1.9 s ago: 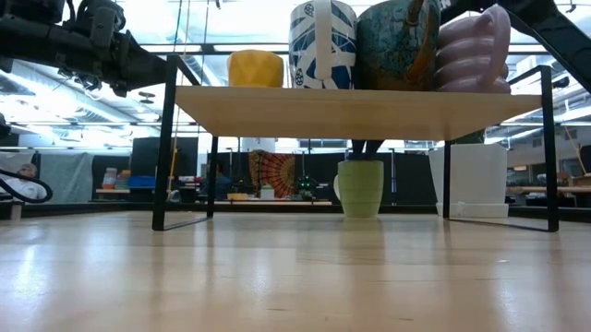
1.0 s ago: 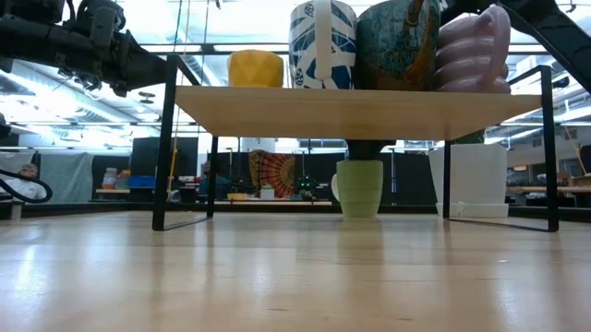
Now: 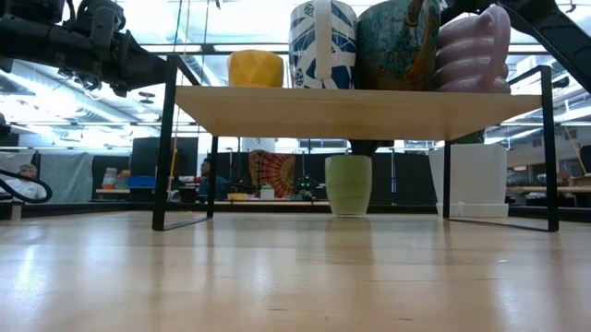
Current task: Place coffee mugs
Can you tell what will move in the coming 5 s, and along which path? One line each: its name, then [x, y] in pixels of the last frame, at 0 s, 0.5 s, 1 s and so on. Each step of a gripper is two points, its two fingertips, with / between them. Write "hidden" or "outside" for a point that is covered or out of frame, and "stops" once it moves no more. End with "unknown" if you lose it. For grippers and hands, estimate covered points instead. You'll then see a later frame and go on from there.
green and white mug: [348, 185] [347, 178] [338, 171] [320, 161] [307, 122] [307, 79] hidden hidden hidden hidden [435, 15]
robot's left gripper: [177, 77]/[178, 71] [177, 77]/[178, 71] [177, 77]/[178, 71] [177, 77]/[178, 71] [177, 77]/[178, 71] [177, 77]/[178, 71] [177, 77]/[178, 71] [177, 77]/[178, 72] [178, 64]/[179, 55] [173, 16]/[164, 1] outside
robot's right gripper: [356, 161]/[356, 161] [352, 155]/[353, 155] [345, 147]/[346, 147] [328, 140]/[328, 140] [315, 105]/[315, 106] [310, 64]/[310, 65] outside outside outside outside outside

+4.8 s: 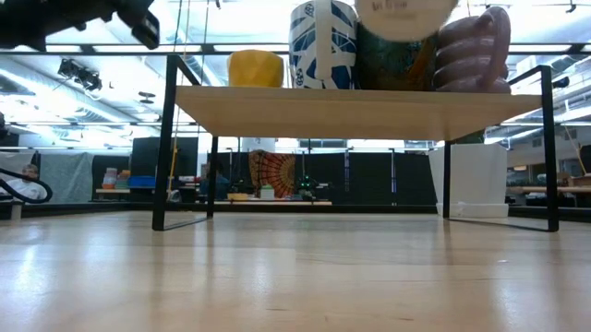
green and white mug: [407, 4] [476, 32] [545, 60] [538, 95] [439, 113] [349, 115] [326, 110] [314, 103] [303, 95] [275, 40] [258, 3]
robot's left gripper: outside outside outside outside [241, 57]/[201, 12] [178, 87]/[128, 55] [246, 95]/[212, 51] [243, 90]/[224, 69] [236, 101]/[226, 92] outside outside
robot's right gripper: outside outside [528, 1]/[525, 4] [527, 43]/[523, 47] [402, 36]/[401, 38] [315, 44]/[314, 46] [307, 47]/[306, 49] [304, 43]/[303, 45] [312, 21]/[304, 39] outside outside

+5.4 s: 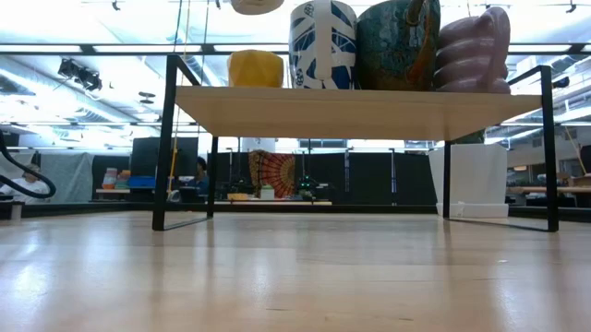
green and white mug: [257, 0] hidden hidden hidden hidden [263, 0] [237, 8] [232, 36] [236, 50] [239, 49] [241, 47]
robot's left gripper: outside outside outside outside outside outside outside [199, 15]/[204, 11] [210, 39]/[215, 36] [208, 44]/[213, 40] [215, 43]/[220, 38]

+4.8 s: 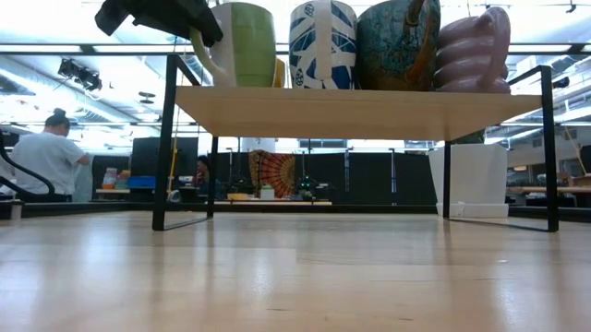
robot's left gripper: [212, 44]/[218, 40] [215, 42]/[221, 38] [217, 29]/[222, 24] [215, 32]/[221, 27] [211, 27]/[223, 16] [209, 10]/outside outside outside outside outside outside

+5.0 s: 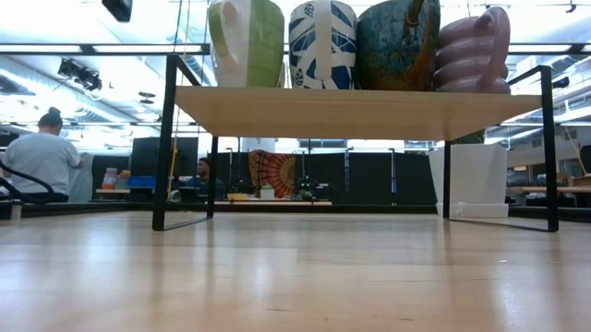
robot's left gripper: outside outside outside [136, 18]/[129, 7] [138, 30]/[130, 20] [150, 87]/[150, 81] [148, 92]/[150, 87] stops

